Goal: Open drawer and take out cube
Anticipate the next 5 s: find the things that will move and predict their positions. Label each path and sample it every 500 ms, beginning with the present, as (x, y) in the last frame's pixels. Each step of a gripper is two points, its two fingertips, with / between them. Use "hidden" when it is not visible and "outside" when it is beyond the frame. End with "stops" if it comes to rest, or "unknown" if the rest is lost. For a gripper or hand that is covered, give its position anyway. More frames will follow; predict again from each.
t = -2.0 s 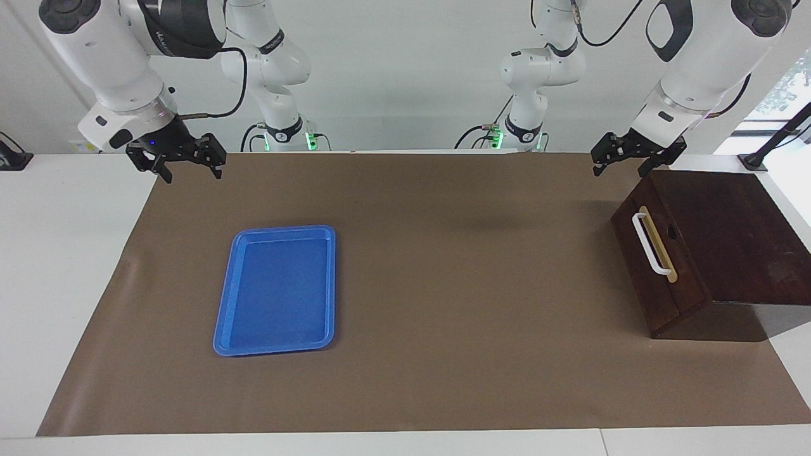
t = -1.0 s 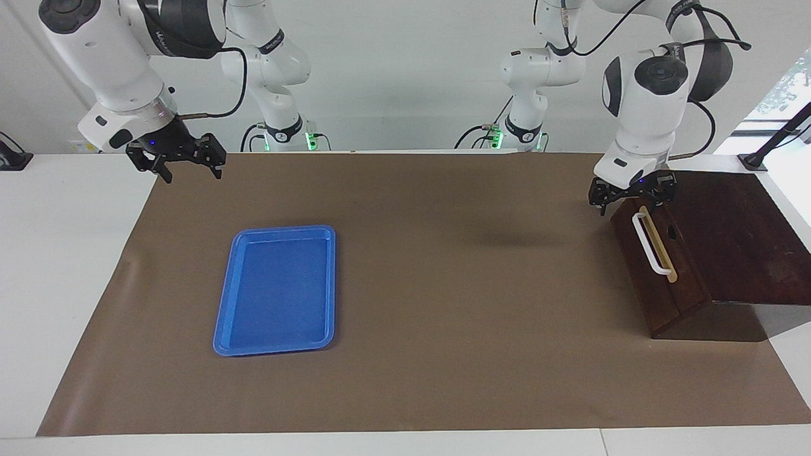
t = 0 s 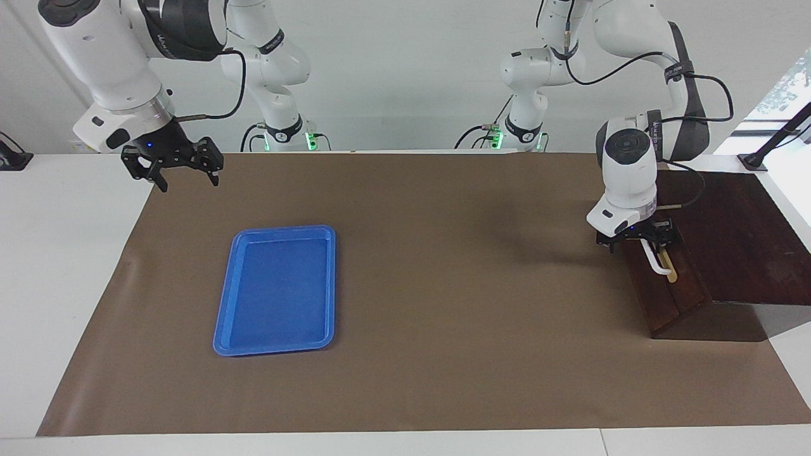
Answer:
yellow cube: hidden (660, 231) (647, 229) (637, 229) (637, 229) (637, 229) (637, 229) (637, 229) (645, 228) (618, 219) (563, 208)
wooden drawer with white handle: (698, 248) (673, 248) (658, 248) (648, 248) stops
robot's left gripper: (616, 251)/(658, 250) (585, 259)/(626, 257) (562, 261)/(602, 258) (558, 260)/(598, 257) (579, 252)/(620, 241) (659, 239)/(678, 211) (653, 247)/(649, 216) (655, 248)/(646, 217) (654, 245)/(648, 227) (672, 229)/(664, 209) (580, 221)/(572, 201)
robot's right gripper: (166, 188)/(214, 182) (169, 188)/(216, 183) (171, 189)/(217, 184) (170, 189)/(216, 184) (171, 188)/(216, 183) (172, 188)/(217, 183) (172, 188)/(217, 183) (173, 188)/(218, 183) (194, 191)/(233, 195) (244, 206)/(271, 221) (295, 216)/(311, 239)

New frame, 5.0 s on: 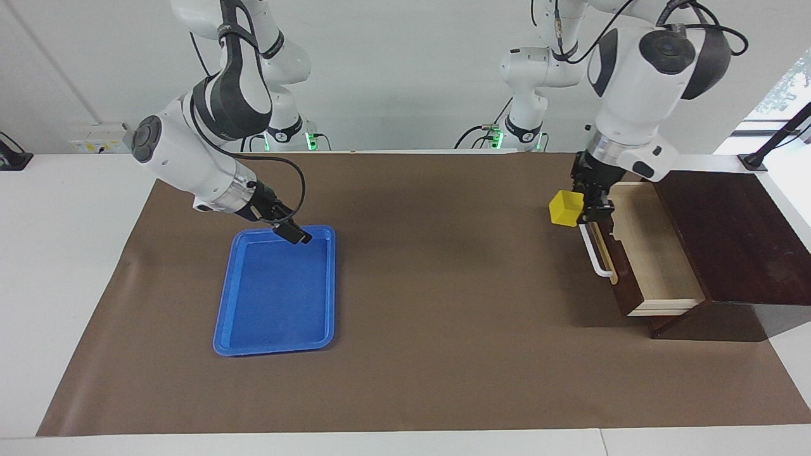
yellow cube: (566, 208) (494, 217) (452, 238) (454, 240) (447, 237) (435, 232) stops
robot's left gripper: (585, 222)/(578, 202) (507, 235)/(497, 216) (471, 249)/(462, 231) (469, 251)/(461, 233) (460, 247)/(452, 230) (449, 242)/(442, 225) (449, 242)/(441, 225) (449, 242)/(442, 225) (452, 244)/(444, 227) stops
robot's right gripper: (292, 216)/(309, 239) (340, 209)/(351, 236) (372, 216)/(384, 244) (401, 225)/(410, 256) (420, 224)/(430, 255) (426, 223)/(437, 253) (426, 228)/(435, 258) (426, 229)/(435, 259) (435, 231)/(441, 251) stops

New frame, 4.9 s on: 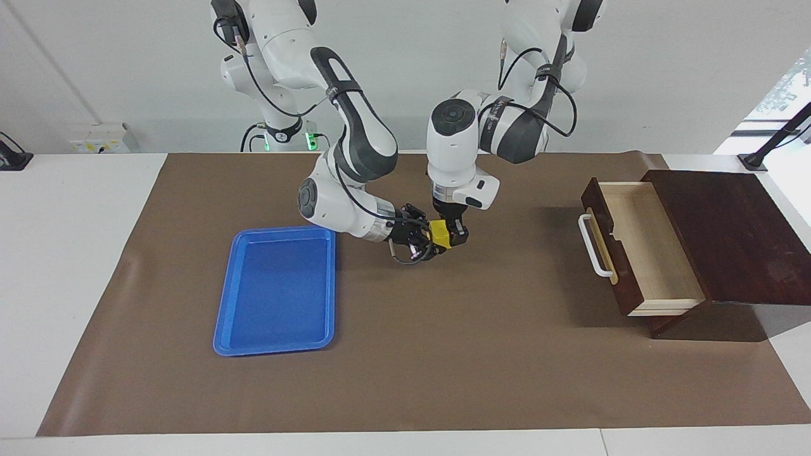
yellow cube: (437, 233) (442, 236) (425, 242) (360, 262) (303, 277) (291, 271) (284, 272) stops
wooden drawer with white handle: (648, 248) (648, 248) (651, 248) (677, 248) (698, 248) stops
robot's left gripper: (454, 245)/(446, 227) (485, 253)/(469, 223) (561, 270)/(546, 237) (647, 278)/(629, 245) (654, 275)/(640, 242) (614, 237)/(633, 210) (624, 218)/(660, 206) (612, 179)/(653, 176) (599, 176)/(640, 174) (600, 170)/(642, 169) (602, 168)/(645, 168)
robot's right gripper: (438, 232)/(443, 250) (438, 235)/(443, 253) (397, 253)/(399, 273) (332, 275)/(331, 295) (303, 272)/(302, 290) (283, 266)/(283, 283) (280, 266)/(281, 283) (278, 259)/(279, 288) (250, 261)/(258, 288) (207, 242)/(231, 257) (165, 190)/(207, 191)

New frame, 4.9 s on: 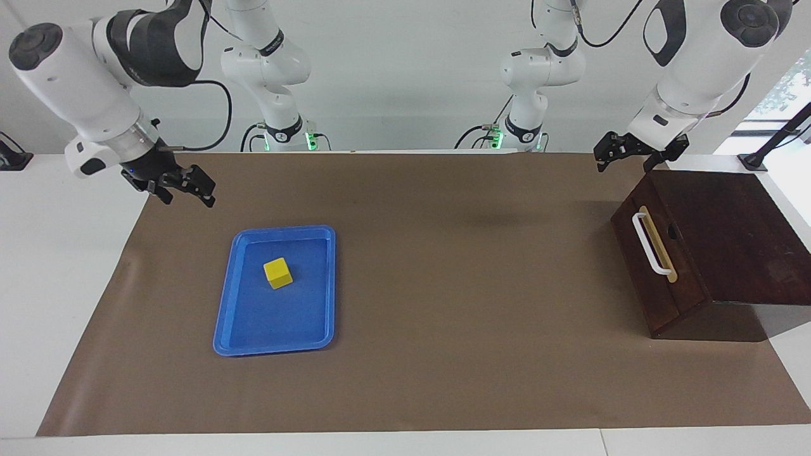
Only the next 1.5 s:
robot's right gripper: (171, 201)/(210, 204) (156, 168)/(203, 165) stops

